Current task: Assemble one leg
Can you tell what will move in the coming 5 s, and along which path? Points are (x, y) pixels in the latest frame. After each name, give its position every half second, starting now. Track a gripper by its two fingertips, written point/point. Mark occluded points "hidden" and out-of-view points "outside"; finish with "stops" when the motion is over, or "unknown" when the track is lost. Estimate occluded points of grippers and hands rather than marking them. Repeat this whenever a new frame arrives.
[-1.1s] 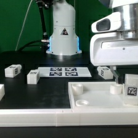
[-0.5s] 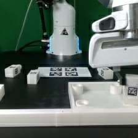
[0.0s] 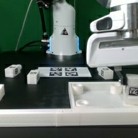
white table leg with tags: (133, 89) (131, 90) (130, 90) (131, 90) (132, 90) (132, 90) (132, 90) (131, 90) (129, 90) (129, 90) (131, 90)
gripper: (127, 84)/outside (124, 84)/(137, 84) (124, 83)/(133, 84) (127, 82)/(131, 84) (128, 81)/(133, 86) (123, 80)/outside (121, 80)/outside (116, 83)/outside (119, 84)/outside (122, 83)/(135, 83) (124, 83)/(136, 84)

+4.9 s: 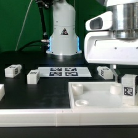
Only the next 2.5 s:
gripper: (124, 83)/(137, 84) (126, 82)/(135, 85) (130, 81)/(132, 85) (130, 81)/(130, 86) (124, 79)/(135, 87) (121, 79)/outside

